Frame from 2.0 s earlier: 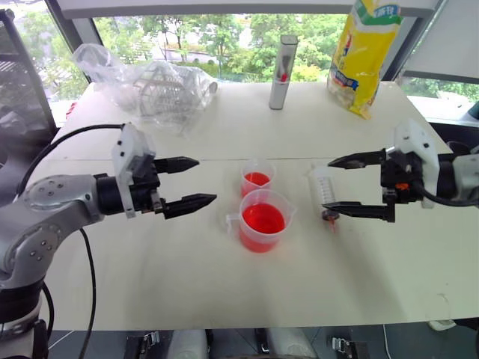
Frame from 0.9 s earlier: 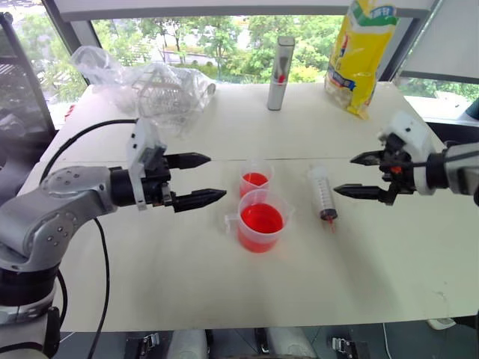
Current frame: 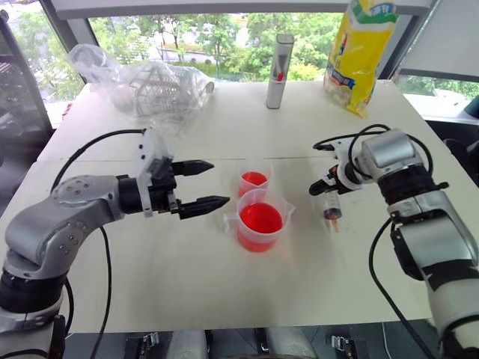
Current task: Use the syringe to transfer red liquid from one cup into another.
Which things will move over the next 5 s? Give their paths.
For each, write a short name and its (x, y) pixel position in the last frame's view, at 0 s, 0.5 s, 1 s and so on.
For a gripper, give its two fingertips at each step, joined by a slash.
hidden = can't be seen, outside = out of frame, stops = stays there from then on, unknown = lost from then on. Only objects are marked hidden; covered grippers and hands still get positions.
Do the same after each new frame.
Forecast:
clear plastic syringe: (326, 192) (329, 187) (316, 117) (275, 148) (260, 183) stops
left gripper: (214, 166)/(231, 199) (210, 162)/(227, 195) (202, 127)/(219, 158) (213, 114)/(225, 149) (227, 119)/(235, 154) (238, 133)/(245, 157) (250, 148)/(254, 161) (259, 153)/(262, 160) (259, 149)/(263, 157) (259, 146)/(262, 154) (254, 138)/(260, 151)
right gripper: (332, 184)/(309, 192) (332, 176)/(314, 183) (317, 104)/(297, 120) (277, 137)/(256, 159) (262, 169)/(244, 188) (260, 173)/(243, 191) (259, 177)/(242, 194) (259, 177)/(242, 194) (261, 178)/(244, 195) (262, 180)/(244, 197) (261, 181)/(244, 199)

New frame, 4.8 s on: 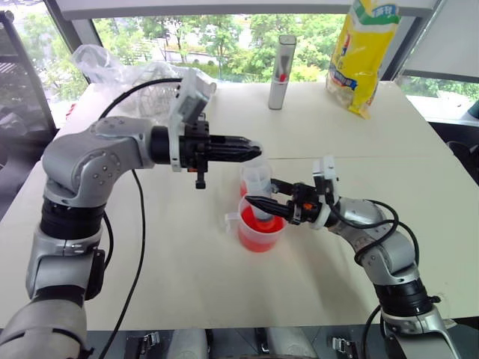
clear plastic syringe: (259, 184) (256, 188) (255, 166) (254, 138) (253, 109) (253, 124) (254, 127) (251, 133) (251, 137) (251, 140) (256, 132)
left gripper: (258, 144)/(262, 153) (249, 128)/(256, 149) (234, 124)/(245, 150) (218, 122)/(233, 151) (202, 120)/(221, 153) (237, 69)/(260, 99) (255, 73)/(263, 84) (256, 88)/(260, 94) (256, 95)/(260, 101) (256, 100)/(260, 106) (238, 104)/(247, 116)
right gripper: (262, 180)/(245, 197) (259, 183)/(243, 202) (257, 162)/(241, 179) (256, 134)/(239, 150) (254, 107)/(237, 121) (256, 121)/(238, 135) (257, 123)/(239, 137) (254, 128)/(237, 143) (254, 129)/(237, 144) (254, 129)/(237, 143) (259, 120)/(240, 134)

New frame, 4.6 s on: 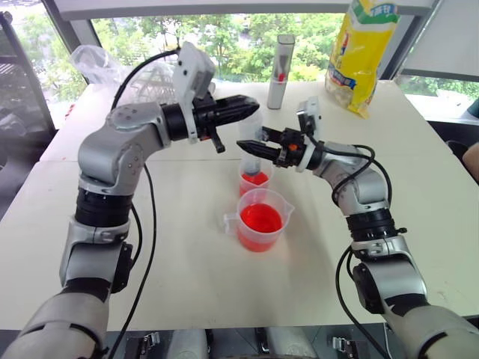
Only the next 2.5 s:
clear plastic syringe: (251, 139) (257, 130) (264, 121) (275, 114) (320, 166) (331, 193)
left gripper: (256, 99)/(260, 105) (234, 105)/(243, 118) (211, 111)/(227, 131) (195, 122)/(215, 149) (208, 148)/(225, 178) (211, 158)/(228, 190)
right gripper: (254, 127)/(236, 142) (260, 118)/(242, 132) (267, 109)/(248, 123) (279, 102)/(260, 117) (322, 148)/(304, 163) (330, 175)/(310, 188)

